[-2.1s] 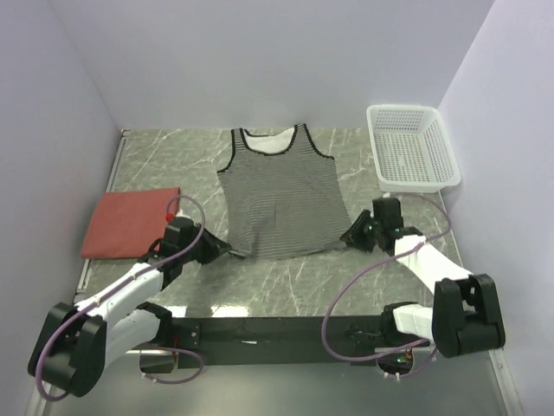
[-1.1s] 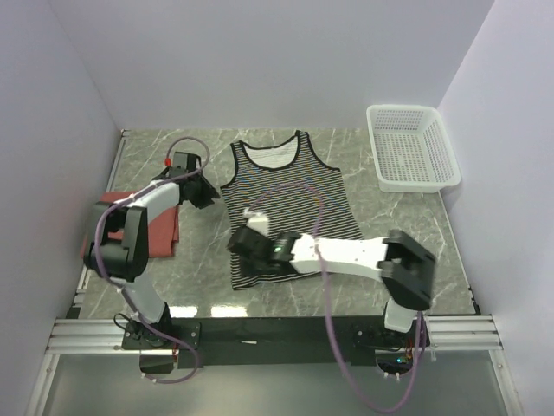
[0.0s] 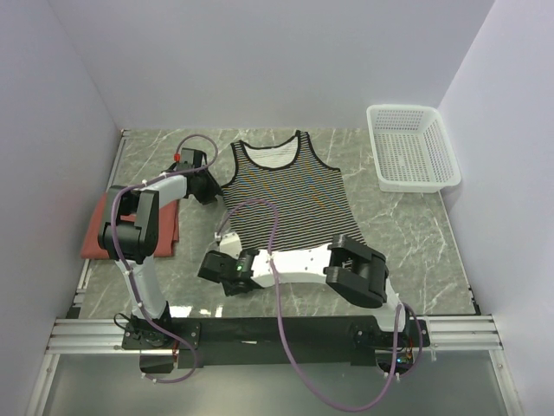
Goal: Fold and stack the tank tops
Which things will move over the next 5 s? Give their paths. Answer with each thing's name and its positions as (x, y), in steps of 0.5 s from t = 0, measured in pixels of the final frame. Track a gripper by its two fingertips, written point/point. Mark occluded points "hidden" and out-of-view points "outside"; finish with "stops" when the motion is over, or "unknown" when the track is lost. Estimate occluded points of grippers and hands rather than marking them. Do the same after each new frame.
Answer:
black and white striped tank top: (287, 213) (287, 213) (280, 216) (272, 219) (275, 224) (279, 226) (280, 227) (281, 228) (280, 227) (268, 218) (263, 216)
robot's left gripper: (217, 199)/(223, 194) (219, 197)/(225, 193) (219, 193)/(219, 193) (202, 184)/(202, 184) (245, 169)/(245, 169) (253, 181)/(253, 181) (256, 182)/(263, 179) (243, 175)/(251, 171) (239, 181)/(240, 180) (233, 164)/(242, 159) (230, 133)/(245, 125)
robot's right gripper: (235, 286)/(235, 286) (237, 282)/(237, 282) (235, 285)/(235, 285) (218, 281)/(218, 281) (257, 279)/(257, 279) (272, 288)/(272, 288) (277, 292)/(277, 292) (274, 277)/(283, 277) (252, 287)/(254, 286) (207, 288)/(213, 286) (265, 192)/(276, 194)

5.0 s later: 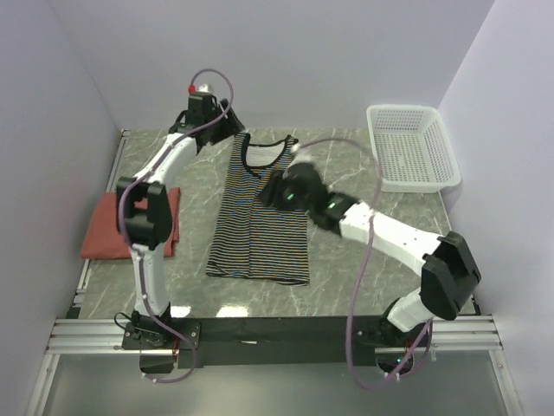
black and white striped tank top: (263, 216) (263, 216) (263, 216) (263, 216) (273, 220) (283, 224) (281, 222) (275, 221) (273, 222) stops
robot's left gripper: (230, 136)/(245, 129) (273, 197)/(282, 195) (293, 250)/(303, 251) (299, 276)/(311, 279) (305, 293)/(306, 293) (303, 298)/(303, 298) (265, 281)/(265, 281) (255, 288)/(255, 288) (249, 292)/(249, 292) (241, 288)/(241, 288) (234, 283)/(234, 283)
robot's right gripper: (257, 199)/(268, 200) (307, 182)/(315, 185) (309, 186)/(315, 188) (312, 188)/(312, 188) (322, 201)/(322, 201) (337, 204)/(337, 204) (315, 190)/(315, 190) (288, 188)/(288, 188) (285, 196)/(285, 196) (284, 195)/(284, 195) (282, 192)/(282, 192)

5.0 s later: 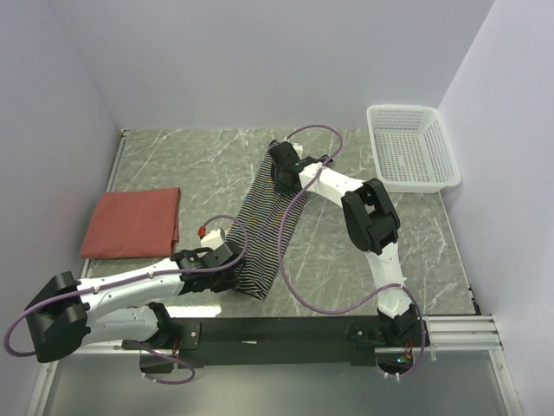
black and white striped tank top: (269, 221) (269, 221) (269, 221) (269, 225) (268, 228) (267, 229) (268, 228) (280, 211) (284, 205) stops
robot's left gripper: (233, 283)/(234, 282) (249, 257)/(251, 256) (258, 287)/(258, 287) (259, 293)/(259, 293) (249, 297)/(249, 297) (249, 298)/(249, 298) (255, 298)/(255, 298) (309, 269)/(309, 269) (295, 255)/(306, 253) (255, 279)/(269, 274) (259, 277)/(270, 272)
robot's right gripper: (282, 191)/(282, 191) (277, 190)/(281, 190) (280, 187)/(284, 187) (305, 175)/(310, 177) (319, 181)/(319, 181) (313, 174)/(313, 174) (308, 164)/(311, 165) (311, 130)/(324, 135) (329, 213)/(342, 219) (313, 260)/(326, 264) (309, 261)/(315, 263)

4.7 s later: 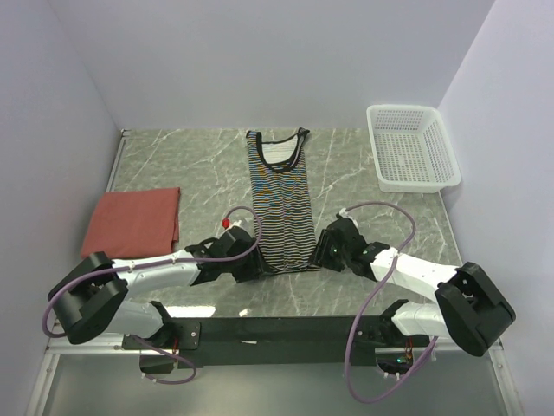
black and white striped tank top: (284, 205) (282, 205) (279, 214) (273, 222) (267, 215) (266, 202) (267, 198) (268, 200) (269, 207) (270, 237) (271, 236)
robot's left gripper: (259, 276)/(271, 272) (262, 273)/(271, 269) (259, 274)/(259, 274) (256, 306)/(256, 306) (247, 249)/(247, 249) (248, 195)/(251, 193) (242, 189)/(245, 187) (251, 222)/(251, 222) (254, 233)/(254, 233) (252, 269)/(253, 268) (248, 240)/(248, 240)
robot's right gripper: (309, 260)/(319, 263) (310, 263)/(311, 263) (312, 268)/(312, 268) (307, 294)/(307, 294) (294, 244)/(294, 244) (291, 194)/(292, 195) (298, 190)/(305, 193) (277, 188)/(280, 189) (284, 198)/(287, 198) (289, 203)/(295, 204) (292, 255)/(298, 255)

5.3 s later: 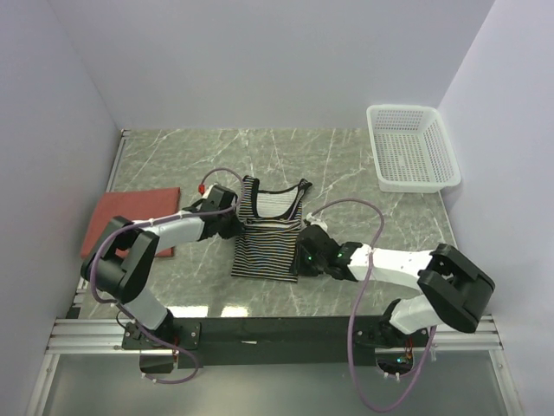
robot's left gripper: (243, 230)/(244, 230) (262, 199)/(266, 198) (295, 193)/(295, 193) (301, 193)/(301, 193) (298, 192)/(298, 192) (288, 186)/(288, 186) (288, 177)/(288, 177) (267, 176)/(269, 175) (235, 216)/(246, 209) (224, 270)/(239, 260) (229, 279)/(242, 270)
robot's right gripper: (291, 270)/(296, 270) (320, 208)/(325, 210) (318, 197)/(318, 197) (306, 180)/(306, 180) (300, 180)/(300, 180) (297, 185)/(297, 185) (289, 178)/(289, 178) (283, 182)/(283, 182) (282, 162)/(288, 166) (298, 243)/(307, 246) (296, 281)/(306, 285)

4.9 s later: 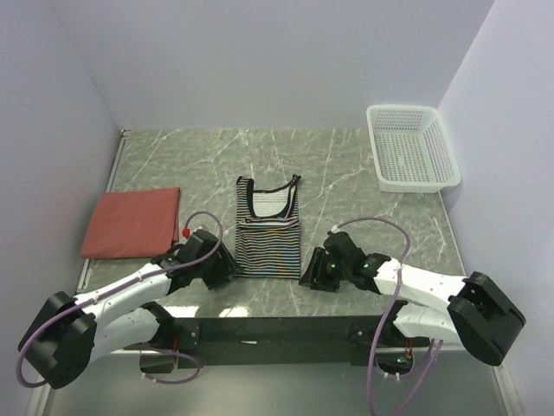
black and white striped tank top: (267, 231) (269, 230) (267, 230) (262, 238) (259, 243) (258, 244) (258, 245) (261, 249) (265, 242) (265, 211) (265, 179)
robot's left gripper: (228, 280)/(242, 270) (236, 275)/(241, 271) (240, 273)/(240, 273) (237, 283)/(237, 283) (234, 290)/(234, 290) (232, 293)/(232, 293) (231, 294)/(231, 294) (231, 297)/(231, 297) (240, 265)/(240, 265) (236, 186)/(236, 186) (217, 163)/(225, 152)
robot's right gripper: (300, 283)/(310, 286) (291, 275)/(298, 279) (296, 274)/(297, 274) (300, 292)/(300, 292) (300, 286)/(310, 289) (295, 282)/(304, 285) (290, 282)/(296, 284) (293, 293)/(293, 293) (293, 264)/(293, 264) (283, 182)/(283, 182) (295, 156)/(309, 165)

